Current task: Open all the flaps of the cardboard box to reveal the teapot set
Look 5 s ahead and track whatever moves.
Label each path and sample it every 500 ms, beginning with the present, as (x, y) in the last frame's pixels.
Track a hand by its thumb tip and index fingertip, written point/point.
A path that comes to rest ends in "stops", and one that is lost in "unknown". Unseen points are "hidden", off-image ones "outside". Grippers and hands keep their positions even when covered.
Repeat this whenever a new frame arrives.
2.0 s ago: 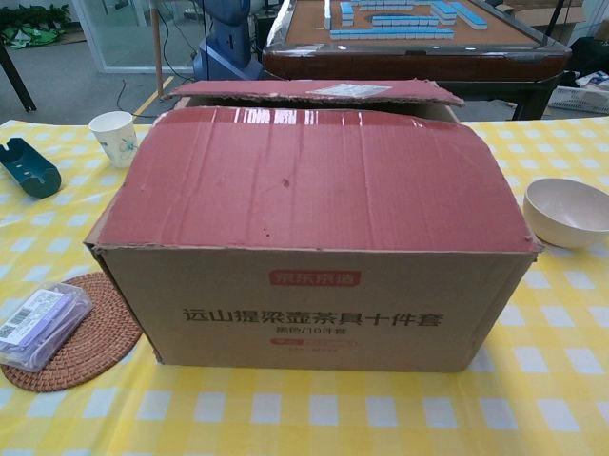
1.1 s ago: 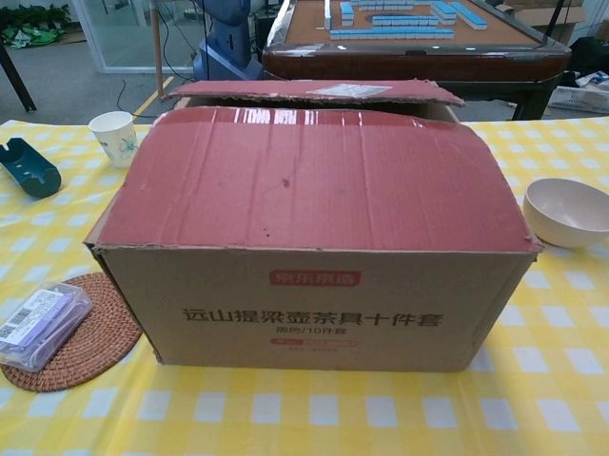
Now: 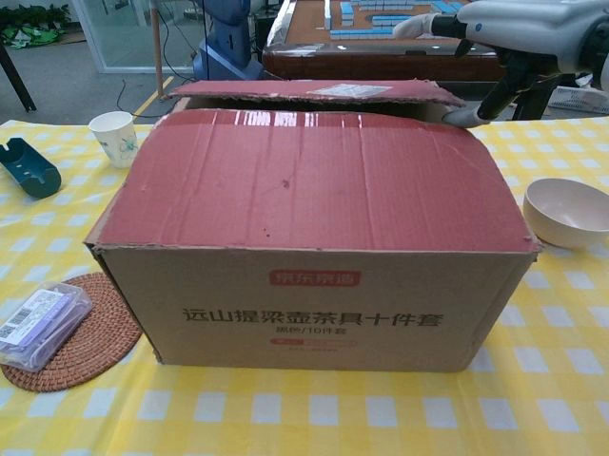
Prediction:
right robot hand: (444, 119)/(394, 33) (433, 85)/(390, 0) outside outside outside (469, 11)/(406, 60) (443, 49)/(391, 114) (442, 55)/(396, 118) (481, 0)/(411, 63) outside outside

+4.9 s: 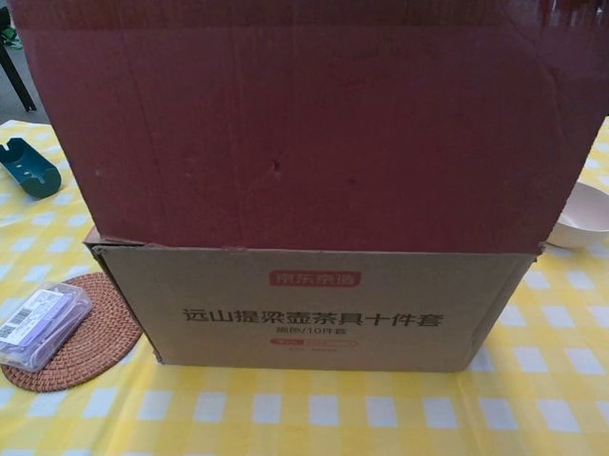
left robot hand: outside outside outside outside (39, 77)/(114, 54) (220, 106)/(291, 87) (314, 134)/(353, 136) (313, 147)/(327, 156) (305, 158)/(312, 166) (287, 138)/(296, 145) (250, 53)/(265, 71)
right robot hand: outside outside (607, 14)/(565, 65) (607, 0)/(580, 34) outside outside outside outside outside outside outside

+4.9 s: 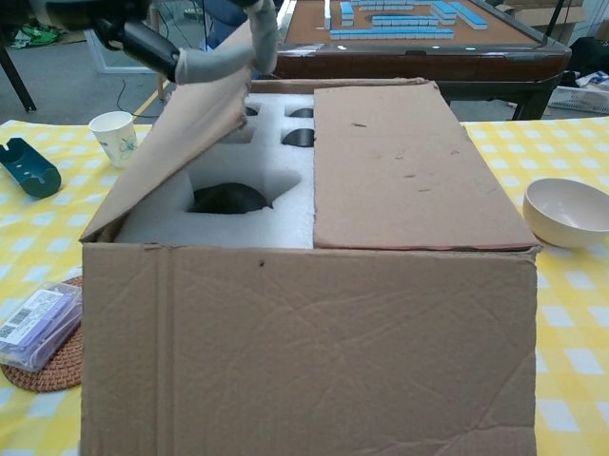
cardboard box with red flaps: (311, 226) (303, 225) (295, 223) stops
left robot hand: (250, 53)/(265, 71) outside outside outside outside (3, 31)/(14, 12) outside outside outside outside outside
right robot hand: outside outside outside outside outside (549, 6)/(481, 54) (393, 37)/(330, 98) (312, 67)/(274, 128) (304, 96)/(277, 155) (316, 84)/(290, 146) (361, 15)/(320, 80)

